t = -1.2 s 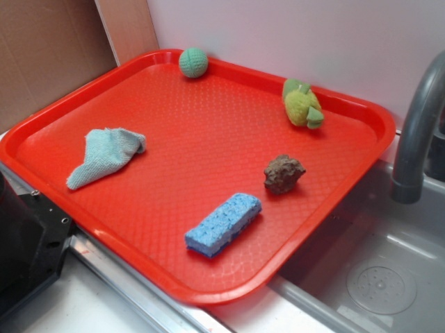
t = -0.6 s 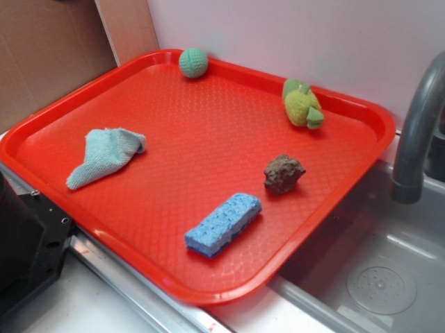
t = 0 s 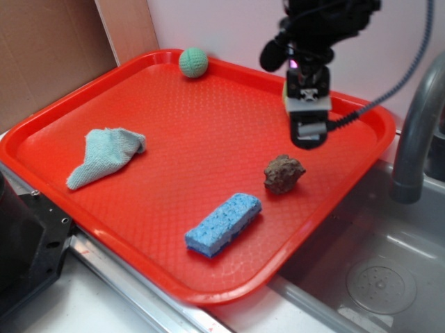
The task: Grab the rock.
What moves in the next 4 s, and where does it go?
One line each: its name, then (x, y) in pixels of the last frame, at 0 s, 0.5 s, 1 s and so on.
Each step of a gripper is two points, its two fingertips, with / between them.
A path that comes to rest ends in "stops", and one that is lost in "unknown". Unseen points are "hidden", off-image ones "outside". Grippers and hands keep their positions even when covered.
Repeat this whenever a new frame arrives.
brown rock: (284, 174) (284, 174) (284, 174) (280, 176) (274, 178) (257, 160) (196, 83) (139, 43) (113, 23)
robot's right gripper: (307, 82)/(313, 126) (325, 90)/(322, 138) (301, 125)/(297, 172) (284, 162)/(286, 205) (296, 170)/(300, 206) (277, 160)/(279, 190) (195, 57)/(209, 76) (146, 44)/(168, 60) (110, 14)/(139, 27)

